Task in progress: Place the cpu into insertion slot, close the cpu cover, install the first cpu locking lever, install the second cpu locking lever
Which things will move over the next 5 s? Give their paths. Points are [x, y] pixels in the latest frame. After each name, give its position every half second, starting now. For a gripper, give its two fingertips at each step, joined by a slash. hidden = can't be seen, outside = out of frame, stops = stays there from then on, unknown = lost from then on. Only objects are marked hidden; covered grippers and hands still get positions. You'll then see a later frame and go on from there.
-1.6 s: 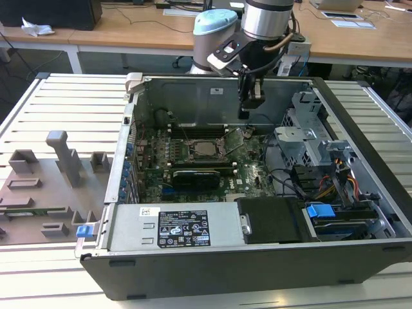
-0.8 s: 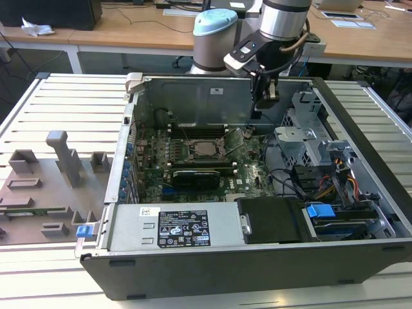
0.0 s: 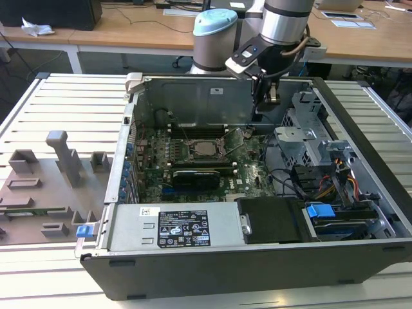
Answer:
metal CPU socket cover: [232, 142] [232, 142] [232, 142] [232, 142] [232, 142] [232, 142] [230, 141] [227, 140] [225, 139] stops
gripper: [255, 120]/[255, 120] [254, 124]/[254, 124] [253, 128]/[253, 128] [252, 132]/[252, 132] [250, 137]/[250, 137] [246, 138]/[246, 138] [242, 138]/[242, 138] [240, 138]/[240, 138] [237, 138]/[237, 138] [234, 138]/[234, 138] [232, 138]/[232, 138]

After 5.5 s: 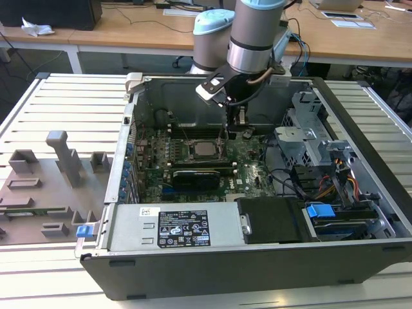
metal CPU socket cover: [220, 138] [219, 138] [214, 142] [206, 149] stops
metal CPU locking lever: [218, 149] [218, 149] [218, 149] [217, 149] [216, 149] [215, 149] [215, 149] [212, 150] [205, 154] stops
gripper: [230, 138]/[230, 138] [228, 138]/[228, 138] [227, 138]/[227, 138] [225, 138]/[225, 138] [218, 141]/[218, 141] [205, 143]/[205, 143] [195, 146]/[195, 145] [191, 147]/[191, 147] [191, 148]/[191, 148] [192, 148]/[192, 148] [196, 147]/[196, 147]

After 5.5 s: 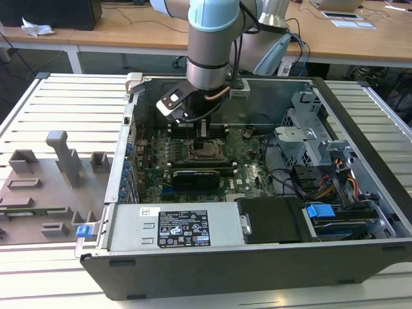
gripper: [199, 147]/[199, 146] [202, 146]/[202, 146] [208, 146]/[208, 146] [210, 144]/[210, 144] [211, 138]/[211, 137] [212, 132]/[211, 132] [212, 126]/[212, 126] stops

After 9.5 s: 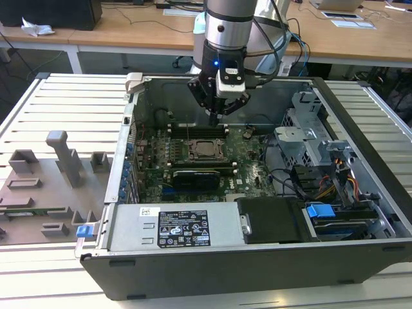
gripper: [214, 125]/[213, 125] [214, 126]/[214, 125] [214, 126]/[214, 126] [214, 126]/[214, 126] [214, 124]/[214, 124] [213, 124]/[212, 124] [204, 124]/[203, 124] [197, 124]/[196, 124] [190, 124]/[189, 124] [184, 123]/[184, 123] [183, 120]/[183, 120]

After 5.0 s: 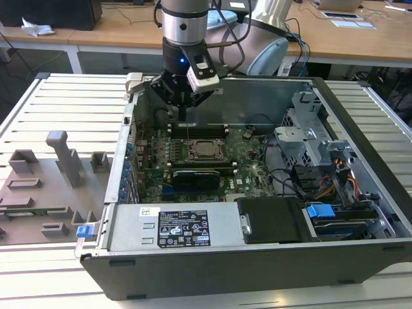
metal CPU locking lever: [188, 132] [188, 132] [188, 132] [189, 132] [190, 132] [191, 131] [193, 132] [196, 133] [199, 134] stops
gripper: [183, 120]/[183, 120] [182, 118]/[181, 118] [181, 117]/[181, 117] [182, 119]/[182, 119] [185, 119]/[185, 119] [187, 120]/[187, 120] [189, 122]/[188, 122] [189, 124]/[189, 124] [190, 126]/[190, 126] [194, 127]/[194, 127] [197, 131]/[196, 131]

